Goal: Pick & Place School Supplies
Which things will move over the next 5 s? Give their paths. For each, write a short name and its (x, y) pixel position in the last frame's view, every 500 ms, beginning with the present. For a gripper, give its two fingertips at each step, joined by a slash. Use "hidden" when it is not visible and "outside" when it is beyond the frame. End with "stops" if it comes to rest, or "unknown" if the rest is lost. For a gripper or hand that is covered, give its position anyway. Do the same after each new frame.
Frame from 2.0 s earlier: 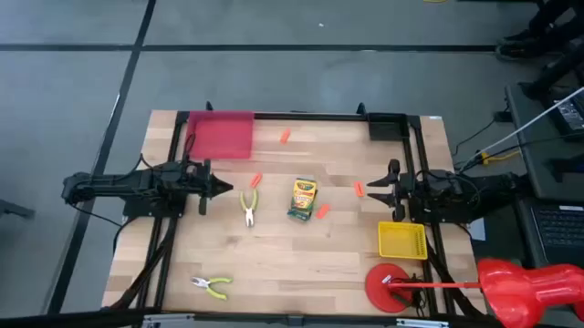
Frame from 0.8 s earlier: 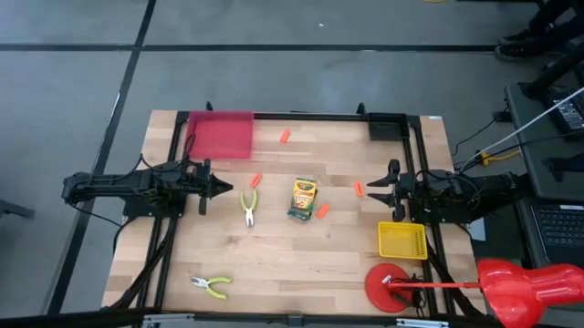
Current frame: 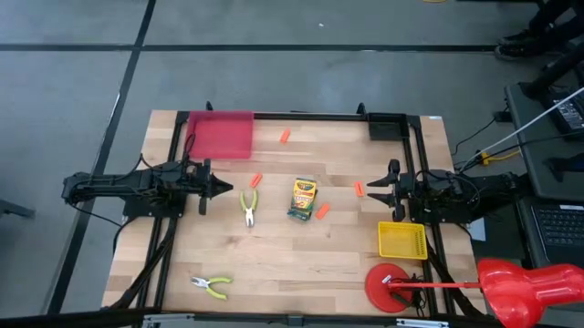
robot's left gripper: (234, 188)/(234, 189) (234, 188)/(234, 189) (234, 187)/(234, 188) (234, 181)/(234, 182) (213, 142)/(213, 142) (215, 157)/(215, 158) (286, 154)/(286, 154) (272, 148)/(274, 151) (283, 182)/(286, 183) (278, 184)/(283, 184) (284, 185)/(291, 186)
robot's right gripper: (367, 195)/(367, 186) (367, 185)/(368, 176) (389, 142)/(387, 144) (393, 145)/(386, 146) (378, 148)/(370, 147) (417, 143)/(408, 134) (417, 140)/(409, 132) (384, 162)/(382, 156) (352, 181)/(356, 177) (332, 195)/(338, 191) (319, 200)/(325, 196)

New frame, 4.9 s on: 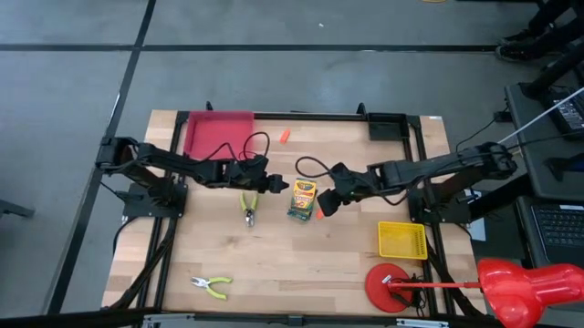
robot's left gripper: (282, 185)/(289, 186) (290, 185)/(297, 185) (289, 180)/(295, 180) (284, 188)/(291, 189) (282, 185)/(285, 185) (287, 185)/(287, 185) (300, 193)/(300, 193) (293, 179)/(294, 179) (284, 169)/(288, 172) (288, 183)/(293, 188) (288, 183)/(293, 187)
robot's right gripper: (318, 200)/(324, 197) (325, 189)/(332, 185) (319, 189)/(327, 186) (320, 201)/(327, 197) (320, 204)/(327, 201) (312, 210)/(319, 207) (307, 214)/(314, 212) (306, 217)/(313, 214) (330, 199)/(337, 198) (330, 202)/(335, 204) (328, 198)/(333, 201)

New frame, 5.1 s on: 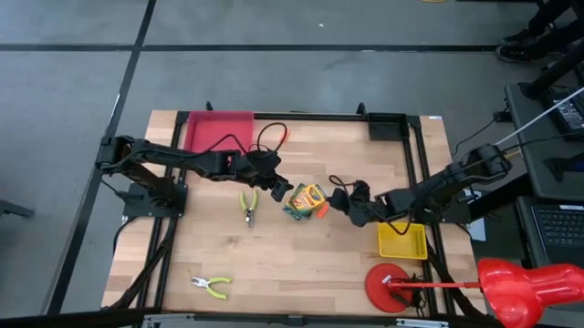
yellow and green crayon box: (306, 200) (305, 199) (304, 199) (297, 198) (286, 200) (288, 210) (289, 220) (285, 219) (282, 219) (282, 219) (279, 206)
yellow and green crayon box: (300, 201) (300, 201) (299, 201) (296, 200) (287, 200) stops
robot's left gripper: (288, 183)/(293, 187) (288, 183)/(293, 187) (288, 183)/(293, 187) (288, 178)/(292, 184) (276, 181)/(277, 189) (278, 190)/(276, 199) (279, 196)/(276, 205) (281, 200)/(277, 208) (281, 201)/(277, 209) (278, 207)/(277, 209) (279, 207)/(278, 207)
robot's right gripper: (327, 199)/(332, 201) (324, 197)/(328, 199) (326, 197)/(326, 197) (316, 196)/(316, 196) (300, 201)/(300, 201) (296, 209)/(296, 209) (296, 216)/(296, 216) (294, 215)/(294, 215) (292, 212)/(292, 212) stops

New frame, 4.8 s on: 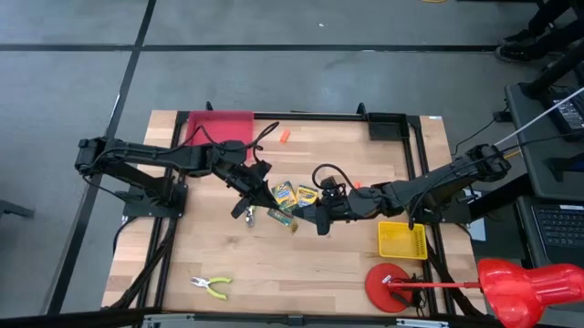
yellow and green crayon box: (282, 219) (275, 187) (268, 155) (248, 142) (225, 135) (206, 128) (207, 129) stops
robot's left gripper: (278, 208)/(278, 208) (278, 207)/(278, 207) (268, 153)/(268, 153) (232, 129)/(232, 129) (208, 129)/(208, 129) (200, 127)/(200, 127) (206, 126)/(206, 126) (204, 130)/(204, 130) (201, 129)/(202, 129) (195, 125)/(200, 123) (212, 127)/(216, 128)
robot's right gripper: (292, 211)/(292, 211) (290, 206)/(292, 202) (303, 191)/(307, 187) (316, 190)/(320, 186) stops

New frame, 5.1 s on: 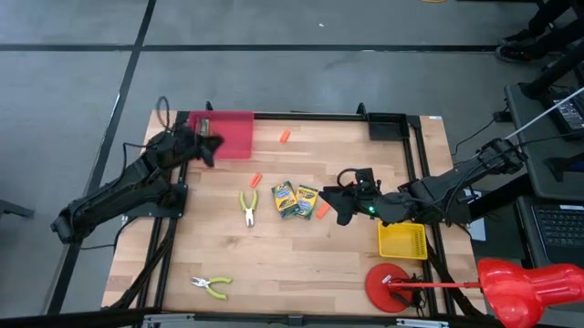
yellow and green crayon box: (285, 199) (285, 199) (285, 199) (285, 199) (285, 199) (285, 199) (285, 199) (284, 198) (282, 195) (280, 187) (275, 180)
robot's left gripper: (224, 139)/(227, 142) (238, 180)/(238, 183) (255, 195)/(256, 201) (277, 221)/(279, 226) (283, 217)/(286, 223) (287, 218)/(290, 224) (292, 214)/(294, 219) (289, 211)/(291, 216) (285, 207)/(285, 207) (282, 190)/(283, 190) (267, 178)/(267, 178)
robot's right gripper: (319, 192)/(324, 188) (314, 212)/(320, 209) (312, 217)/(318, 214) (317, 229)/(323, 224) (333, 256)/(337, 248) (353, 267)/(355, 259) (359, 272)/(361, 264) (358, 272)/(360, 264) (357, 273)/(359, 266) (355, 271)/(356, 263) (352, 267)/(353, 259)

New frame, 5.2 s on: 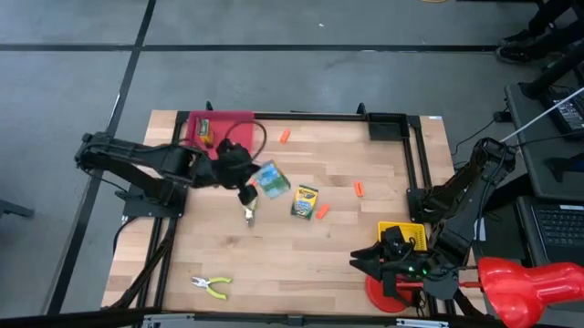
yellow and green crayon box: (271, 179) (258, 163) (238, 149) (221, 141) (220, 136) (230, 128) (240, 120) (244, 120) (243, 123) (247, 128) (247, 128)
robot's left gripper: (260, 168)/(260, 168) (247, 151)/(247, 151) (236, 138)/(236, 138) (224, 134)/(224, 134) (231, 127)/(231, 127) (235, 117)/(235, 117) (238, 116)/(238, 116) (245, 114)/(245, 114) (245, 118)/(245, 118) (261, 127)/(261, 127) (258, 124)/(258, 124)
robot's right gripper: (349, 261)/(350, 253) (335, 240)/(337, 234) (327, 226)/(330, 221) (323, 214)/(326, 210) (323, 210)/(326, 206) (321, 208)/(325, 204) (321, 208)/(325, 205) (321, 210)/(324, 206) (321, 215)/(325, 210) (324, 220)/(327, 214) (328, 221)/(331, 215)

